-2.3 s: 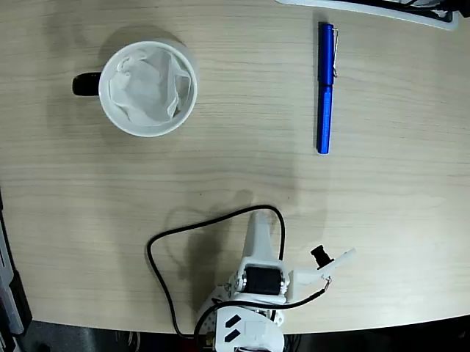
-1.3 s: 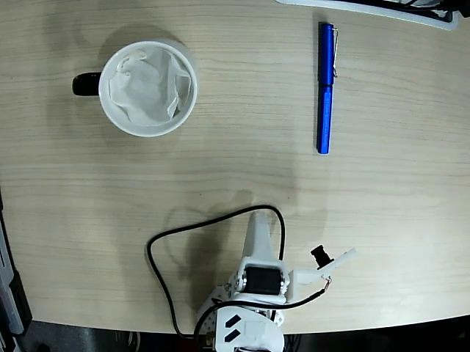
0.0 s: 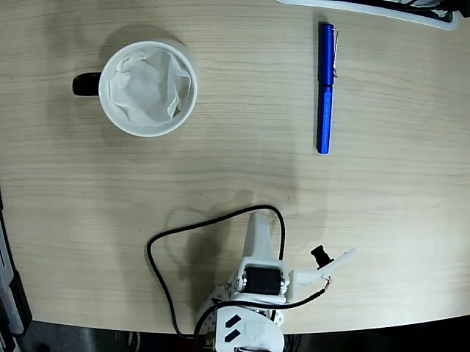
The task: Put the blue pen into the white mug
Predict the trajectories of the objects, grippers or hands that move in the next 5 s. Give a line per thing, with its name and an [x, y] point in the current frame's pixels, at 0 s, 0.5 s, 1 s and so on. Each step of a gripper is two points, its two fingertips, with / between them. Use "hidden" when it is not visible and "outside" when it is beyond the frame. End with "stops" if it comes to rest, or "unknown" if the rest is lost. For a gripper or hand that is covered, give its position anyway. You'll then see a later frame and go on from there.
white robot gripper: [258, 213]/[261, 215] [258, 213]/[261, 215] [259, 216]/[262, 218] [273, 223]/[276, 225] [303, 216]/[307, 219] [335, 167]/[340, 170] [358, 106]/[367, 112] [348, 59]/[365, 69] [320, 57]/[343, 63] [315, 58]/[340, 64] [313, 58]/[338, 64]

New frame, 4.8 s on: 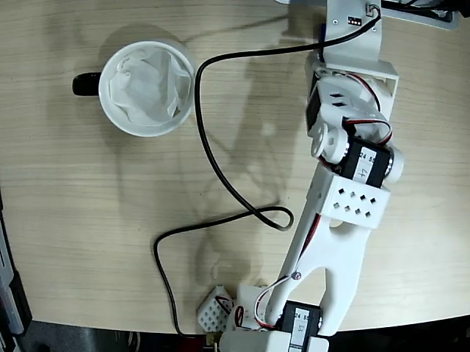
blue pen: [325, 88] hidden hidden [328, 88] [331, 85] hidden [232, 87] [171, 108] [132, 120] [131, 106] [134, 92]
white robot gripper: [313, 57]/[339, 65] [315, 58]/[338, 63] [318, 59]/[337, 62] [321, 59]/[336, 61] [311, 55]/[329, 56] [276, 58]/[300, 56] [218, 74]/[253, 67] [151, 106]/[184, 96] [110, 139]/[140, 114] [113, 121]/[141, 101] [120, 110]/[146, 94]

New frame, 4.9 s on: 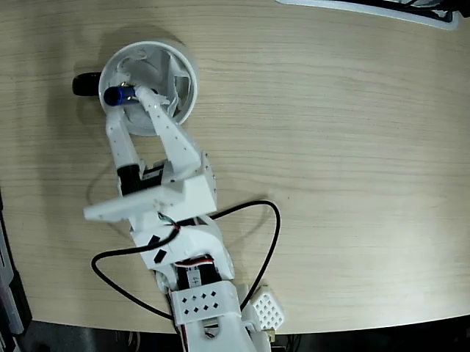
blue pen: [131, 95] [144, 82] [156, 70] [162, 65] stops
white robot gripper: [115, 108]/[141, 91] [138, 118]/[161, 103] [162, 129]/[181, 115] [268, 176]/[277, 178] [298, 169]/[301, 171] [271, 184]/[274, 186] [261, 195]/[264, 195] [259, 199]/[262, 200] [257, 203]/[259, 205] stops

